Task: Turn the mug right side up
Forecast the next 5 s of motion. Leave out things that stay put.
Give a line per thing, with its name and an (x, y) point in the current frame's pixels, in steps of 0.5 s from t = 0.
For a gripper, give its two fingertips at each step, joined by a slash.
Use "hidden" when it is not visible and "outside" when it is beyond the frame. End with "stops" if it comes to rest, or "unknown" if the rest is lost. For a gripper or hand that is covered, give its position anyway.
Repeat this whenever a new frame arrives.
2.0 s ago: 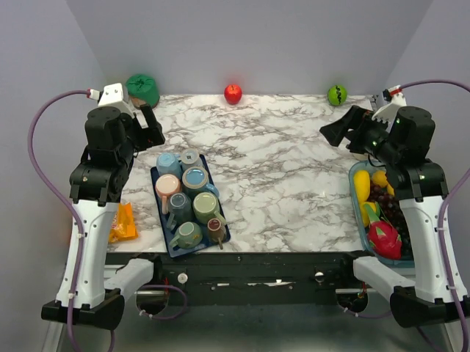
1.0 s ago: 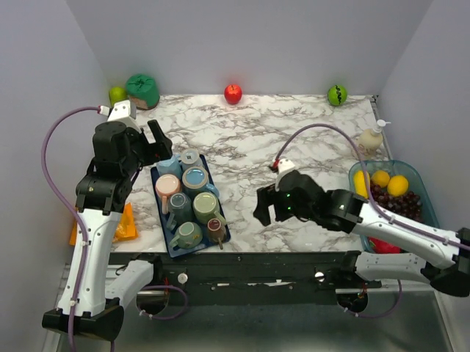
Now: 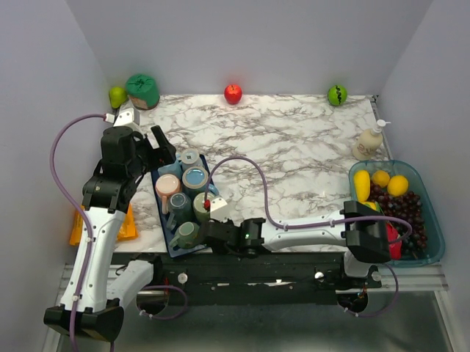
small brown mug: hidden hidden hidden (221, 213) (242, 169) (257, 118) (256, 106) (255, 101) (262, 98) (270, 101) (265, 92)
robot's left gripper: (150, 154)/(174, 147) (150, 157)/(174, 150) (150, 159)/(174, 152) (150, 162)/(174, 154) (165, 151)/(187, 147) (243, 143)/(249, 149) (253, 125)/(252, 128) (253, 121)/(252, 122) (257, 117)/(257, 117) (263, 118)/(263, 118) (248, 110)/(248, 110)
robot's right gripper: (213, 244)/(222, 240) (217, 243)/(223, 240) (219, 240)/(219, 240) (224, 227)/(224, 227) (255, 172)/(255, 172) (259, 130)/(259, 130) (254, 124)/(254, 124) (251, 119)/(251, 119) (255, 117)/(255, 117) (252, 132)/(267, 133) (270, 160)/(289, 165)

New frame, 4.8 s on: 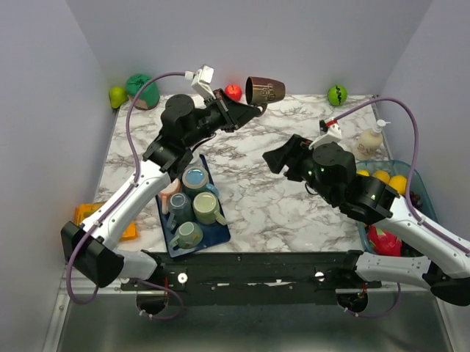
small brown mug: (265, 92) hidden hidden hidden (232, 140) (232, 140) (232, 140) (232, 140) (232, 140) (232, 140) hidden
plain light green mug: (208, 208) (208, 208) (208, 208) (208, 208) (208, 208) (208, 208) (207, 208) (204, 209) (205, 209) (210, 198) (226, 148)
robot's left gripper: (257, 108)/(257, 108) (235, 132)/(235, 132) (230, 141)/(230, 141) (229, 149)/(229, 149) (220, 139)/(237, 142) (193, 118)/(220, 121) (167, 129)/(196, 131) (166, 130)/(196, 132) (164, 130)/(194, 132) (161, 131)/(190, 133) (150, 122)/(179, 130)
robot's right gripper: (265, 153)/(283, 158) (275, 169)/(295, 174) (278, 174)/(298, 179) (278, 175)/(299, 180) (273, 180)/(297, 182) (225, 218)/(244, 202) (210, 230)/(223, 214) (209, 225)/(218, 215) (214, 216)/(214, 216) (221, 212)/(221, 212) (232, 165)/(233, 165)

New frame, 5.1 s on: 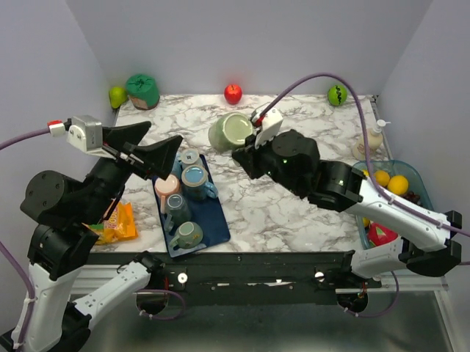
plain light green mug: (231, 133) (265, 88) (258, 95) (255, 92) (251, 92) (255, 92) (283, 106) (277, 134) (268, 137) hidden hidden
robot's left gripper: (155, 122)/(182, 134) (228, 126)/(236, 146) (249, 109)/(246, 120) (254, 116)/(249, 126) (257, 123)/(256, 125) (260, 124)/(259, 126) (268, 121)/(269, 121) (269, 144)/(271, 145) (262, 143)/(264, 144) (258, 141)/(260, 142) (255, 143)/(263, 145)
robot's right gripper: (237, 151)/(238, 151) (266, 113)/(266, 113) (262, 122)/(262, 121) (258, 119)/(258, 119) (256, 117)/(257, 117) (258, 119)/(259, 119) (269, 143)/(290, 137) (301, 161)/(322, 165) (302, 173)/(326, 177) (303, 179)/(327, 183) (302, 182)/(326, 186)

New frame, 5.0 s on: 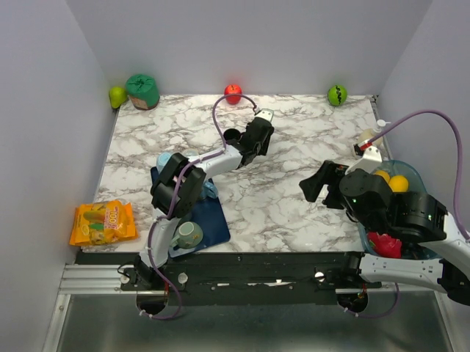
teal green mug with yellow picture: (188, 235) (188, 235) (188, 235) (188, 235) (188, 235) (200, 231) (205, 228) (205, 225) (212, 214) (233, 183) (262, 130)
robot's left gripper: (255, 143)/(263, 145) (240, 131)/(260, 136) (184, 181)/(209, 184) (172, 223)/(197, 223) (181, 234)/(205, 233) (192, 232)/(212, 230) (199, 231)/(209, 230) (203, 234)/(205, 234) (207, 230)/(208, 230) (225, 199)/(226, 199) (261, 146)/(261, 146)
robot's right gripper: (302, 182)/(326, 186) (290, 186)/(316, 189) (259, 192)/(286, 190) (250, 195)/(276, 193) (254, 195)/(280, 194) (260, 195)/(285, 195) (261, 196)/(287, 196) (261, 196)/(287, 196) (261, 196)/(287, 196) (266, 187)/(290, 187) (262, 169)/(279, 168)

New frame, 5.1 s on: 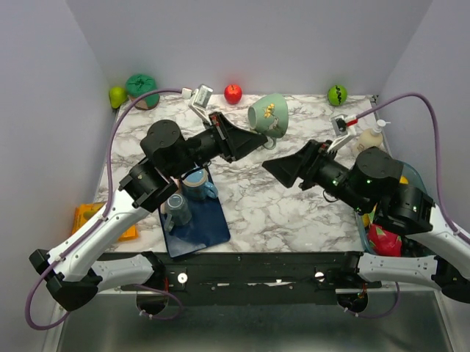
teal green mug with yellow picture: (269, 118) (275, 96) (270, 92) (271, 92) (274, 93) (295, 100) (298, 127) (286, 138) (282, 136) stops
robot's left gripper: (266, 137)/(266, 137) (273, 120)/(273, 120) (270, 116)/(270, 117) (272, 118)/(272, 118) (273, 118)/(274, 128) (227, 134)/(249, 136) (201, 159)/(227, 159) (194, 168)/(220, 168) (192, 178)/(218, 177) (205, 181)/(229, 180) (205, 190)/(228, 183)
robot's right gripper: (265, 161)/(280, 160) (289, 125)/(295, 121) (275, 125)/(280, 121) (278, 120)/(278, 120) (279, 119)/(279, 119) (304, 117)/(304, 117) (302, 145)/(302, 145) (286, 150)/(286, 150) (280, 147)/(285, 147) (279, 148)/(296, 149) (290, 148)/(311, 151)

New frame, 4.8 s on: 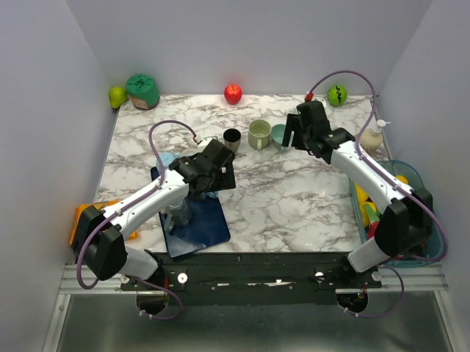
blue butterfly mug: (198, 183) (198, 183) (198, 183) (197, 183) (196, 183) (204, 177) (223, 161) (249, 133) (260, 122) (267, 117) (267, 116)
robot's left gripper: (207, 188)/(230, 184) (202, 194)/(222, 182) (203, 195)/(214, 186) (205, 191)/(210, 187) (206, 192)/(208, 190) (209, 188)/(212, 186) (220, 176)/(223, 174) (248, 147)/(250, 146) (262, 140)/(264, 139) (264, 136)/(266, 135) (264, 135)/(266, 134)
robot's right gripper: (286, 140)/(307, 143) (292, 153)/(313, 157) (293, 157)/(314, 160) (294, 163)/(314, 166) (295, 163)/(315, 167) (291, 162)/(310, 166) (275, 168)/(289, 174) (266, 160)/(271, 169) (257, 149)/(257, 159) (268, 140)/(266, 147) (264, 137)/(263, 139)

